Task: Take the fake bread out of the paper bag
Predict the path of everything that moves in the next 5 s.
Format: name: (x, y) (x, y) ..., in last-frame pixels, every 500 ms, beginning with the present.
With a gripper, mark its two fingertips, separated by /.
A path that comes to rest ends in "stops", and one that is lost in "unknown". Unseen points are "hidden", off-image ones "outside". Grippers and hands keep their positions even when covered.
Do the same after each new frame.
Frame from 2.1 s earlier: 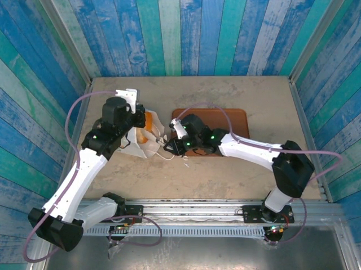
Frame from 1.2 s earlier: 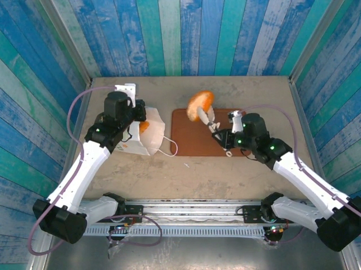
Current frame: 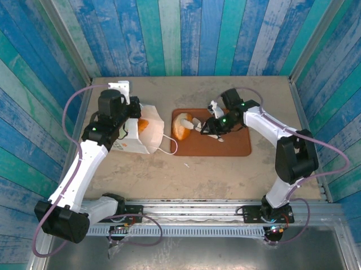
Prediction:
white paper bag: (133, 127) (133, 127) (133, 127) (132, 127) (130, 129) (128, 132) (126, 135) (123, 134) (121, 134) stops
white-tipped tongs: (202, 129) (202, 127) (201, 124) (202, 123) (194, 131) (179, 144) (165, 153) (154, 146) (151, 143) stops
robot's left gripper: (136, 98)/(136, 98) (136, 98)/(136, 98) (136, 98)/(136, 98) (136, 98)/(136, 98) (133, 101)/(133, 101) (128, 106)/(128, 106) (131, 113)/(131, 113) stops
robot's right gripper: (202, 133)/(208, 133) (202, 133)/(207, 133) (200, 128)/(205, 128) (200, 129)/(206, 129) (204, 127)/(211, 126) (183, 149)/(187, 144) (165, 160)/(171, 156) (151, 148)/(158, 148) (149, 146)/(152, 146) (149, 150)/(156, 151) (146, 149)/(149, 149)

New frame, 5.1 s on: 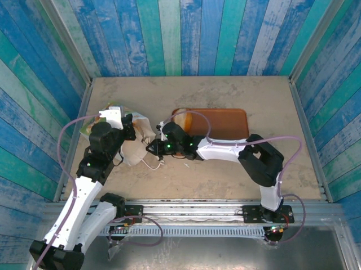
striped croissant: (134, 127) (135, 127) (156, 125) (220, 123) (215, 132) (202, 134) (203, 136) (204, 135) (204, 128) (204, 120) (201, 121)
white-tipped tongs: (149, 144) (156, 145) (180, 141) (232, 144) (221, 145) (208, 142) (212, 143) (215, 142) (215, 138) (211, 133) (207, 134)
robot's left gripper: (131, 115)/(131, 115) (133, 115)/(133, 115) (138, 110)/(138, 110) (138, 109)/(138, 109) (136, 109)/(136, 109) stops
robot's right gripper: (147, 149)/(150, 149) (155, 148)/(159, 147) (179, 149)/(182, 146) (229, 150)/(234, 148) (219, 150)/(224, 148) (204, 147)/(211, 144) (211, 147)/(221, 142) (218, 151)/(227, 146) (215, 141)/(222, 140) (206, 135)/(215, 136) (203, 138)/(210, 140)

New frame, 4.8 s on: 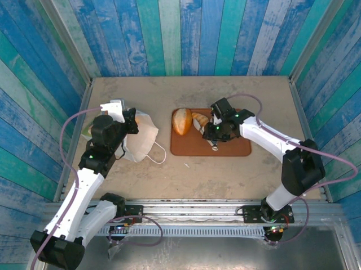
white-tipped tongs: (206, 133) (208, 136) (207, 137) (206, 137) (205, 137) (204, 137) (203, 134) (197, 133) (165, 154) (157, 148) (145, 146)
robot's left gripper: (135, 109)/(135, 109) (135, 109)/(135, 109) (135, 109)/(135, 109) (135, 109)/(135, 109) (135, 109)/(135, 109) (135, 109)/(135, 109) (135, 109)/(135, 109) (134, 109)/(134, 109) (126, 112)/(126, 112) stops
robot's right gripper: (203, 137)/(212, 138) (205, 140)/(211, 141) (204, 138)/(208, 140) (199, 138)/(205, 140) (201, 139)/(208, 141) (200, 139)/(205, 141) (203, 134)/(211, 135) (201, 135)/(206, 133) (165, 159)/(170, 154) (158, 153)/(163, 148) (143, 155)/(148, 148)

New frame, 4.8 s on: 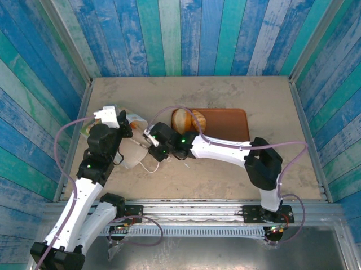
white paper bag: (119, 136) (118, 136) (119, 138) (120, 144) (119, 147) (118, 144) (117, 143) (114, 145) (112, 146) stops
red-orange triangular pastry: (130, 125) (130, 124) (132, 129) (135, 133) (138, 135) (139, 134) (136, 137) (133, 141) (130, 144) stops
long golden bread: hidden hidden hidden (125, 141) (130, 143) (134, 144) (132, 145) (130, 149) (128, 154) (127, 157) (127, 157)
white-tipped tongs: (149, 146) (139, 147) (143, 147) (146, 155) (150, 159) (156, 159) (160, 157) (157, 160) (154, 165) (151, 166) (149, 159)
robot's right gripper: (150, 152)/(155, 147) (137, 152)/(143, 145) (142, 151)/(145, 148) (148, 162)/(151, 160) (148, 162)/(151, 160) (157, 164)/(161, 163) (159, 163)/(165, 159) (157, 163)/(163, 156) (143, 176)/(149, 168) (150, 168)/(156, 159) (152, 161)/(157, 155)

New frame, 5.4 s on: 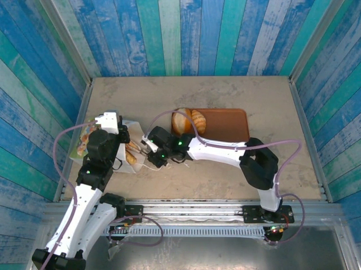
red-orange triangular pastry: (130, 145) (142, 145) (163, 144) (183, 143) (183, 144) (184, 143) (184, 144) stops
white-tipped tongs: (148, 154) (167, 158) (189, 160) (206, 158) (208, 157) (212, 153) (213, 146) (195, 146) (199, 149) (203, 148) (204, 144)
robot's right gripper: (150, 159)/(153, 156) (162, 161)/(165, 158) (196, 163)/(199, 161) (205, 164)/(208, 163) (209, 159)/(214, 159) (211, 157)/(215, 156) (210, 151)/(218, 149) (195, 153)/(205, 147) (200, 157)/(206, 152) (204, 155)/(209, 149) (204, 150)/(211, 142)

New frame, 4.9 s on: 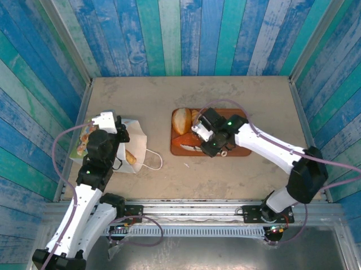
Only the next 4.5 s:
long golden bread: (127, 155) (127, 155) (127, 155) (126, 155) (126, 155) (126, 156) (126, 154) (130, 147) (128, 143) (129, 143)
white-tipped tongs: (204, 145) (204, 141) (181, 153) (163, 163) (159, 163) (154, 163) (153, 162) (160, 159) stops
robot's right gripper: (204, 152)/(211, 144) (203, 147)/(210, 140) (186, 155)/(190, 148) (163, 171)/(167, 164) (155, 168)/(159, 161) (150, 170)/(154, 163) (155, 169)/(158, 164) (160, 164)/(163, 160) stops

